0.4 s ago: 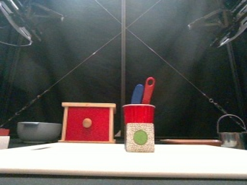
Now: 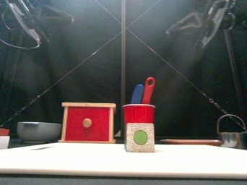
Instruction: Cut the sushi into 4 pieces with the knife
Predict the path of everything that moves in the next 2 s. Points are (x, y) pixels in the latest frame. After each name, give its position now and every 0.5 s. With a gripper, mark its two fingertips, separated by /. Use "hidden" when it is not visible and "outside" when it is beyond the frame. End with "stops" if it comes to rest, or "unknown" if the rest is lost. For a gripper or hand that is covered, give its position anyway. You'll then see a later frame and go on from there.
left gripper: (49, 42)/(73, 20) (58, 44)/(86, 26) (58, 46)/(85, 29) (57, 48)/(85, 31) (57, 50)/(85, 34)
right gripper: (167, 33)/(192, 54) (148, 52)/(148, 65) (147, 68)/(148, 76) (147, 84)/(148, 87) (146, 99)/(148, 98)

